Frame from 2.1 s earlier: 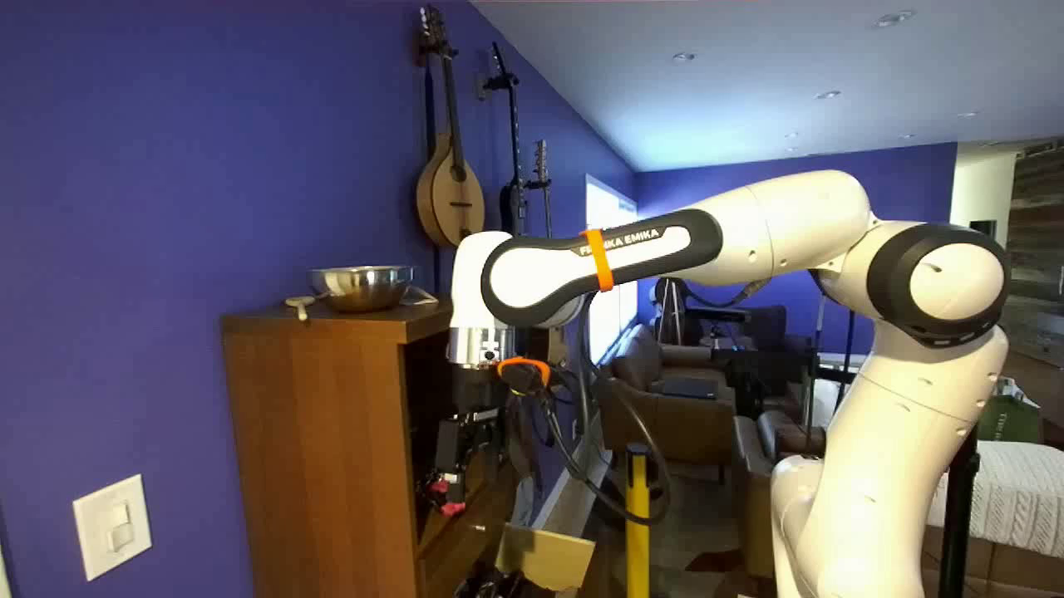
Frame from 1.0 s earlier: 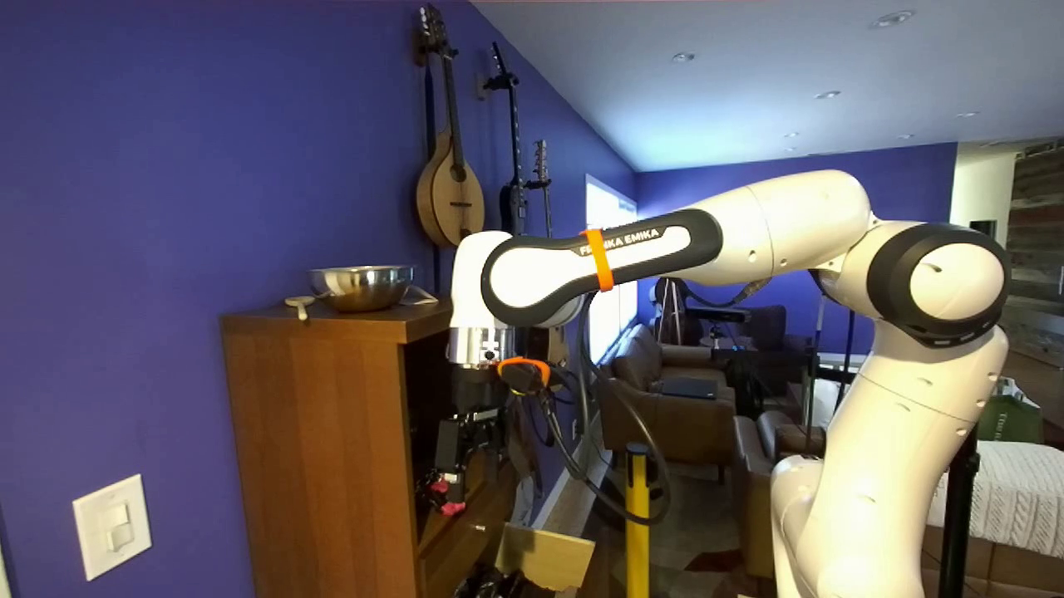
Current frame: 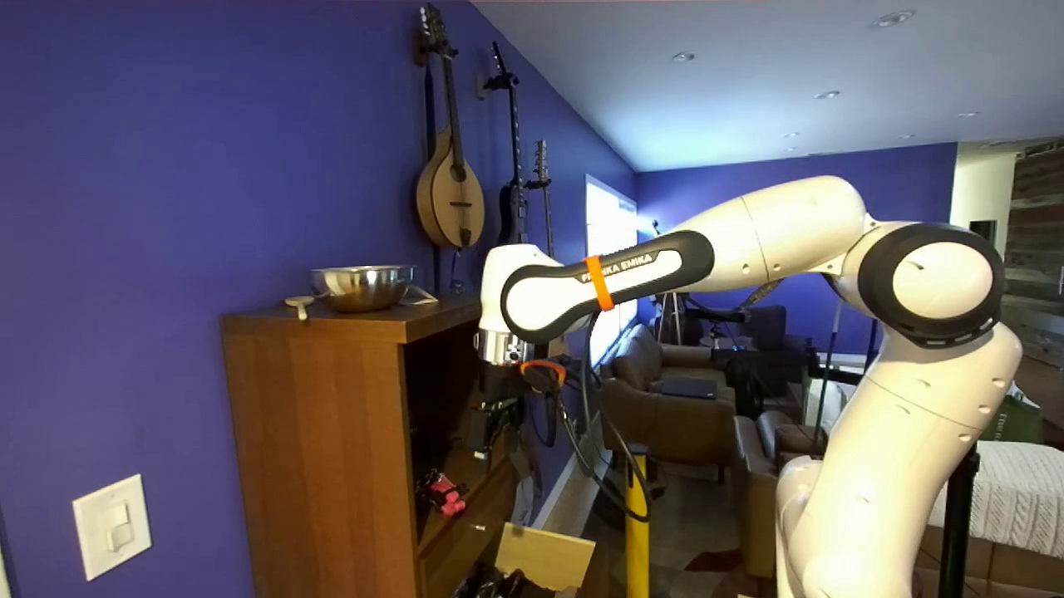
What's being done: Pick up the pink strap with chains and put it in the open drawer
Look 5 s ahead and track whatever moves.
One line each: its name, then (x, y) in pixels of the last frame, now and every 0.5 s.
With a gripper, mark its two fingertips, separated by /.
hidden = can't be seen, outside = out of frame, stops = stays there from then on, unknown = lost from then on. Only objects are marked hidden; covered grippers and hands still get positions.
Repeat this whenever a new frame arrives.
pink strap with chains: (442, 492) (442, 492) (442, 492) (442, 492) (442, 492) (442, 492) (442, 492) (443, 491) (445, 487) (447, 484) (476, 492)
gripper: (511, 450)/(485, 470) (510, 460)/(483, 479) (509, 461)/(483, 480) (504, 465)/(478, 484) (486, 475)/(459, 495) (472, 480)/(445, 500) (461, 485)/(436, 507) (457, 485)/(433, 509) (446, 489)/(432, 503) (446, 490)/(439, 497) (477, 491)/(470, 497)

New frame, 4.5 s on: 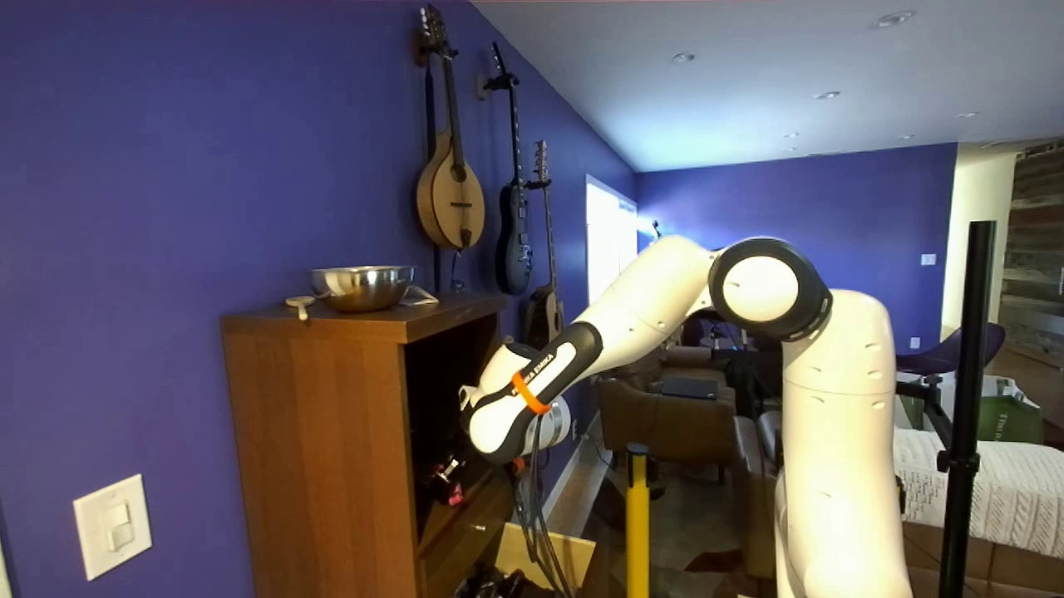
pink strap with chains: (447, 483) (478, 493) (510, 502) (529, 521) (529, 553) (513, 572) (497, 582) (494, 585) hidden hidden hidden
gripper: (447, 490)/(440, 497) (480, 491)/(472, 497) (509, 489)/(502, 495) (537, 510)/(529, 516) (532, 543)/(524, 550) (516, 565)/(508, 572) (494, 580)/(487, 587) (490, 575)/(474, 587) (501, 562)/(474, 584) (521, 522)/(500, 546) (527, 480)/(508, 502)

